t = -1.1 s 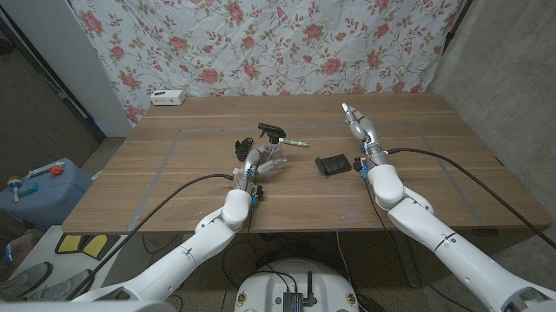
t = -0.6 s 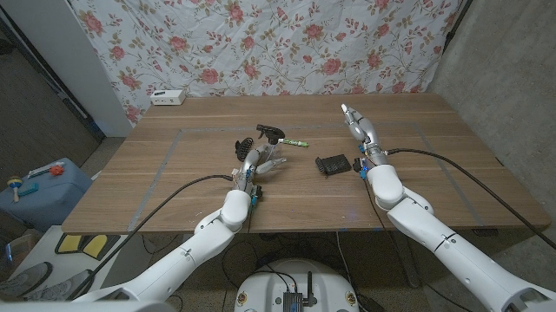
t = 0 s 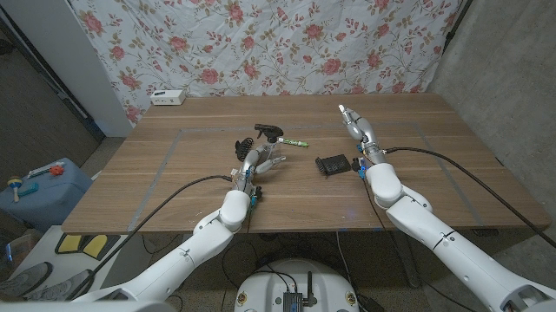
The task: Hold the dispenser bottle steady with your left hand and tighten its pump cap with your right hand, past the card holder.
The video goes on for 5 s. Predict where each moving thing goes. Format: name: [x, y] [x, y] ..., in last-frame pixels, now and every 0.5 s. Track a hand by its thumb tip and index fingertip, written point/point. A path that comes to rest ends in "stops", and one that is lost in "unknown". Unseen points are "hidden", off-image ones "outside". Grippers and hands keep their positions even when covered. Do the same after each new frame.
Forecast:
clear spray bottle with black trigger: [269, 147] [268, 146] [271, 146] [274, 145] [277, 148] [278, 154] stops
green marker: [294, 142] [294, 142] [294, 142] [294, 142] [294, 137] [294, 123] [294, 114] [295, 108] stops
left robot hand: [285, 158]/[272, 146] [285, 156]/[272, 144] [283, 155]/[275, 143] [281, 154]/[278, 141] [275, 155]/[278, 141] [269, 156]/[273, 140] [268, 150]/[271, 135] [279, 139]/[272, 129] [277, 132]/[268, 124] [270, 127]/[262, 118] [265, 123]/[258, 114]

